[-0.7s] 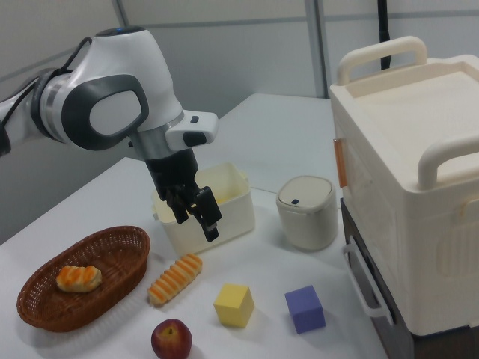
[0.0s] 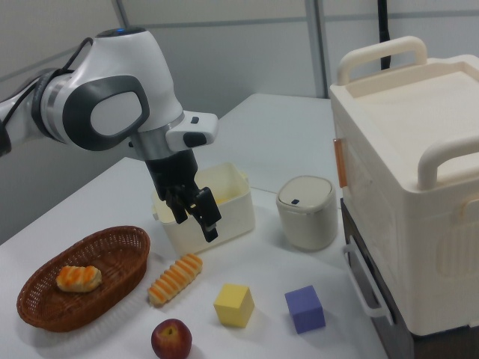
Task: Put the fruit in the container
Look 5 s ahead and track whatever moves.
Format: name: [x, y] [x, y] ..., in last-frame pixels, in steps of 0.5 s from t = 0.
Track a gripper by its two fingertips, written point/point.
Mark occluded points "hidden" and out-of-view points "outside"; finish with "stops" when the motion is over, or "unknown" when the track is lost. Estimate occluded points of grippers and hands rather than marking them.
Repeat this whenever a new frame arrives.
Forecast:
red apple: [171, 340] [171, 340] [171, 340] [172, 340] [176, 340] [171, 342] [166, 345] [166, 345] [166, 341] [177, 292] [179, 244]
gripper: [212, 238]/[185, 222] [196, 251]/[169, 236] [176, 292]/[149, 279] [171, 333]/[143, 319] [180, 341]/[151, 329] [184, 328]/[156, 315] [181, 346]/[153, 333] [183, 356]/[154, 343] [182, 354]/[158, 343] [194, 300]/[170, 291] [198, 239]/[175, 232]

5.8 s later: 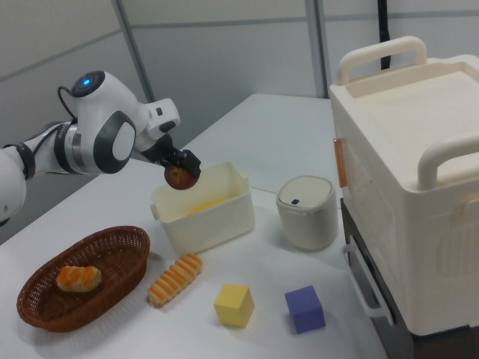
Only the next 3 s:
gripper: [197, 174]/[173, 169] [197, 179]/[172, 175] [204, 178]/[176, 173] [216, 213]/[189, 204] [210, 232]/[185, 220] [213, 235]/[186, 223] [214, 237]/[187, 224]

